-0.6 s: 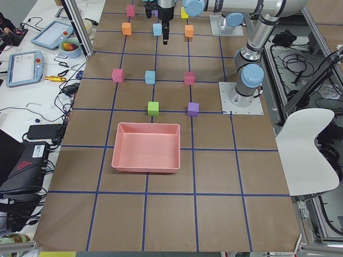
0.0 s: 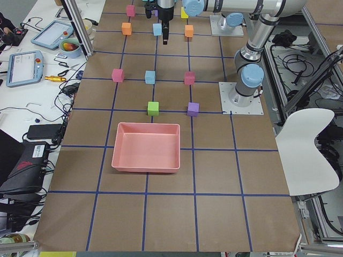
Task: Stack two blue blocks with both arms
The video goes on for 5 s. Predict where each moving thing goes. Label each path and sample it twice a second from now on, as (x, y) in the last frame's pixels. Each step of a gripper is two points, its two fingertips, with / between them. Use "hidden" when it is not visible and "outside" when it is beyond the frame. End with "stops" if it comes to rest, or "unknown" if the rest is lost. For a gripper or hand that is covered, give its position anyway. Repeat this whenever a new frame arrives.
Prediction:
light blue block: (150, 77) (150, 77) (150, 77) (150, 77) (150, 77) (150, 77) (150, 77) (150, 75) (149, 73) (148, 70) (149, 68)
left gripper: (165, 44)/(166, 39) (162, 52)/(162, 46) (158, 59)/(158, 54) (155, 67)/(155, 61) (154, 73)/(154, 67) (152, 78)/(152, 72) (151, 79)/(151, 73) (150, 78)/(150, 73) (149, 75)/(149, 70) (148, 72)/(149, 67) (149, 70)/(150, 65)
right gripper: outside outside outside outside outside (152, 25)/(152, 20) (153, 28)/(153, 24) (155, 31)/(155, 26) (157, 33)/(157, 28) (158, 35)/(158, 30) (161, 39)/(161, 34)

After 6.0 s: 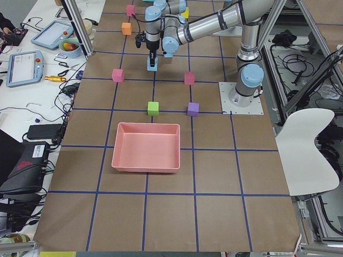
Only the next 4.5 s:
light blue block: (152, 64) (155, 60) (160, 55) (167, 48) (169, 44) stops
left gripper: (152, 66)/(153, 61) (156, 62)/(156, 57) (161, 57)/(161, 52) (168, 50)/(168, 45) (169, 46)/(169, 42) (169, 46)/(169, 41) (169, 47)/(169, 42) (166, 48)/(166, 42) (161, 48)/(161, 42) (159, 47)/(160, 41)
right gripper: (167, 49)/(167, 43) (159, 40)/(159, 35) (154, 35)/(154, 30) outside outside outside outside outside outside outside

